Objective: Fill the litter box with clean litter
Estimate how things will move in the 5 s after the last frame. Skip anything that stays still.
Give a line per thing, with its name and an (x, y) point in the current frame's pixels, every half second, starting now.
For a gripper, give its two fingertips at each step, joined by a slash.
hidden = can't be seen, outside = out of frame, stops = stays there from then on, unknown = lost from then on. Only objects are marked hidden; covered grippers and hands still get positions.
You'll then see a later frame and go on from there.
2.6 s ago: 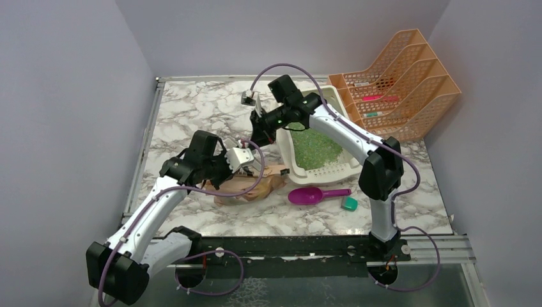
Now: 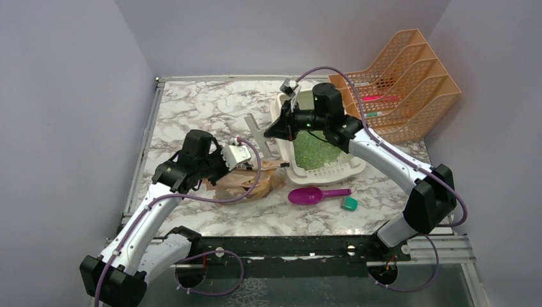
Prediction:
long white bag clip: (258, 136) (249, 141) (240, 147) (241, 146) (256, 133) (275, 122) (283, 128) (284, 141) (277, 152) (270, 161) (267, 162)
robot's left gripper: (228, 168)/(228, 168) (230, 166)/(231, 166) (233, 165)/(233, 165) (234, 160)/(234, 160) (230, 151)/(240, 165) (234, 143)/(245, 162) (237, 147)/(246, 163) (242, 162)/(242, 162) (240, 159)/(240, 160) (237, 163)/(242, 171) (237, 167)/(238, 167)
robot's right gripper: (265, 133)/(265, 133) (248, 141)/(248, 141) (246, 144)/(246, 143) (246, 144)/(246, 143) (256, 133)/(256, 132) (284, 119)/(284, 118) (292, 130)/(293, 130) (288, 138)/(289, 138) (279, 156)/(279, 155) (275, 160)/(275, 159) (269, 160)/(269, 160)

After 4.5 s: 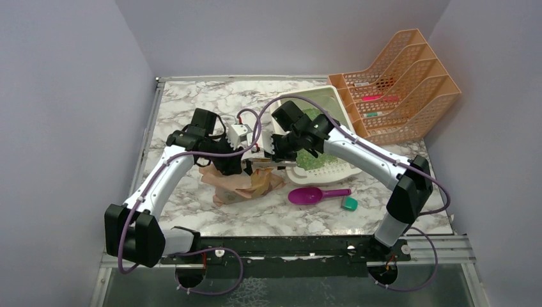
long white bag clip: (270, 161) (267, 162) (257, 163) (253, 161) stops
robot's left gripper: (237, 163)/(242, 171) (237, 167)/(238, 167) stops
robot's right gripper: (275, 160)/(275, 159) (269, 160)/(269, 160) (260, 162)/(259, 162) (255, 161)/(255, 160) (257, 161)/(257, 158) (256, 164)/(255, 157) (261, 161)/(261, 152) (262, 158)/(262, 149) stops

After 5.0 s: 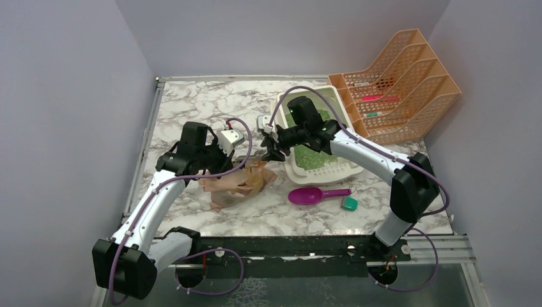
robot's left gripper: (233, 166)/(233, 166) (233, 166)/(233, 166) (233, 166)/(233, 166) (234, 166)/(234, 166) (233, 165)/(233, 166) (233, 165)/(233, 165) (229, 154)/(240, 169) (239, 161)/(242, 166) (239, 165)/(239, 165) (237, 167)/(237, 167) (234, 162)/(237, 167)
robot's right gripper: (261, 160)/(260, 147) (260, 160)/(259, 152) (261, 158)/(261, 157) (258, 161)/(258, 161) (256, 161)/(256, 159) (254, 169)/(252, 160) (261, 158)/(261, 144) (262, 163)/(261, 147) (260, 161)/(258, 146) (253, 154)/(249, 139) (253, 152)/(253, 151)

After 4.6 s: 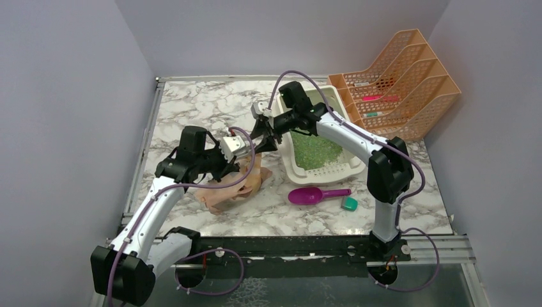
robot's left gripper: (237, 167)/(237, 167) (232, 160)/(238, 169) (229, 159)/(238, 173) (229, 175)/(229, 175) (227, 176)/(227, 176) (227, 176)/(227, 176) stops
robot's right gripper: (252, 153)/(248, 141) (253, 152)/(253, 151) (257, 153)/(257, 152) (258, 154)/(257, 153) (259, 156)/(259, 156) (257, 156)/(257, 155) (256, 155)/(256, 154) (259, 157)/(258, 157) (253, 157)/(252, 156) (251, 158)/(250, 153) (251, 162)/(246, 149)

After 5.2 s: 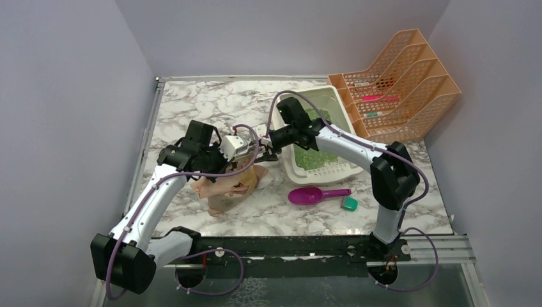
tan paper litter bag: (229, 185) (230, 184) (229, 183) (229, 183) (229, 183) (229, 183) (229, 183) (229, 182) (231, 180) (234, 174) (235, 169)
robot's left gripper: (225, 172)/(225, 172) (232, 165)/(232, 166) (231, 155)/(241, 167) (220, 136)/(243, 139) (218, 159)/(228, 141) (216, 172)/(224, 149) (217, 186)/(221, 165) (219, 176)/(220, 175) (222, 162)/(222, 162) (227, 152)/(227, 152) (225, 149)/(225, 149)
robot's right gripper: (255, 161)/(250, 146) (267, 150)/(264, 130) (268, 157)/(263, 137) (256, 151)/(252, 131) (258, 148)/(259, 130) (259, 144)/(262, 125) (259, 142)/(263, 123) (260, 146)/(261, 126) (265, 156)/(261, 135) (270, 164)/(265, 143) (259, 163)/(260, 149)

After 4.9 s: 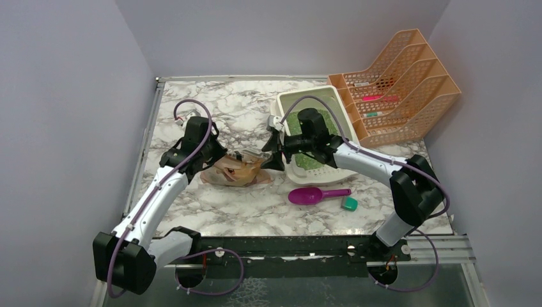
long white bag clip: (253, 154) (252, 151) (251, 148) (251, 148) (252, 148) (254, 148) (261, 147) (277, 132) (294, 118) (295, 115) (296, 112)
robot's left gripper: (225, 149)/(226, 149) (225, 149)/(225, 149) (227, 143)/(229, 141) (230, 141)/(234, 138) (230, 140)/(234, 137) (230, 141)/(234, 137) (224, 137)/(242, 132) (241, 125)/(258, 139) (252, 133)/(259, 151) (250, 145)/(254, 157) (251, 152)/(251, 153)
robot's right gripper: (261, 165)/(262, 151) (250, 164)/(251, 145) (251, 165)/(253, 147) (259, 163)/(264, 145) (260, 155)/(263, 147) (263, 153)/(264, 151) (267, 146)/(267, 145) (282, 135)/(282, 134) (298, 119)/(299, 118) (301, 115)/(302, 115) (302, 113)/(303, 112)

